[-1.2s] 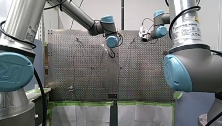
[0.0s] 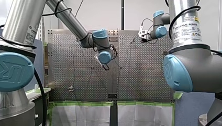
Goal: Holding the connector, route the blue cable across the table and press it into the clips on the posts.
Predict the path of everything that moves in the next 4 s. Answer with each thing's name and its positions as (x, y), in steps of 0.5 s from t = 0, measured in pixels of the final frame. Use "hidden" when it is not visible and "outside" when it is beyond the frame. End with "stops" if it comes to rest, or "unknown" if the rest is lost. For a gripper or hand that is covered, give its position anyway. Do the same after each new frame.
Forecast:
robot's left gripper: (112, 47) (109, 51) (106, 56) (101, 64) (98, 68) stops

